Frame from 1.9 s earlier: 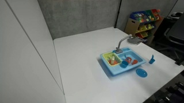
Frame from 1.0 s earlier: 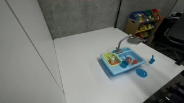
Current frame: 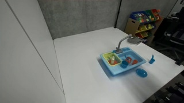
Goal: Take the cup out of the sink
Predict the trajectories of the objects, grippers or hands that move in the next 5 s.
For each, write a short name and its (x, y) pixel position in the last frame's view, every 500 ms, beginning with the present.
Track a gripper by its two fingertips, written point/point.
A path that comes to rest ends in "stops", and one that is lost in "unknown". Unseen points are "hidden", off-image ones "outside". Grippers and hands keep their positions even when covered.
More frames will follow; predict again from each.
orange cup: (135, 62) (135, 62) (135, 62) (135, 62) (135, 62) (135, 62) (135, 62) (135, 62) (135, 62) (135, 61) (138, 58)
gripper: (178, 39)/(168, 40) (161, 40)/(151, 42) (150, 44)/(142, 45) (146, 50)/(138, 51) (145, 55)/(137, 57) (143, 58)/(135, 60) (140, 58)/(132, 60) (139, 60)/(131, 62) (139, 61)/(131, 62) (137, 61)/(133, 62) (139, 57)/(136, 58)

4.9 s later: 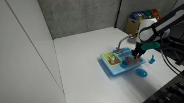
orange cup: (137, 59) (145, 57) (154, 56) (161, 55) (164, 57) (162, 58) (161, 58) (158, 60) (156, 63) (154, 65) (154, 66)
gripper: (139, 58)/(135, 59) (146, 53)/(142, 54) (156, 54)/(152, 54) (165, 54)/(160, 54) (166, 57)/(161, 56) (164, 58)/(159, 57) (163, 58)/(158, 57) (159, 60)/(154, 59) (156, 62)/(152, 62) (157, 65)/(152, 64) (157, 66)/(152, 65)

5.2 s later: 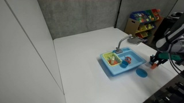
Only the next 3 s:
gripper: (157, 66)/(152, 65) (159, 63)/(150, 62) (159, 58)/(149, 57) (157, 53)/(147, 54) (156, 51)/(146, 53) (164, 49)/(153, 52) (176, 43)/(164, 46)

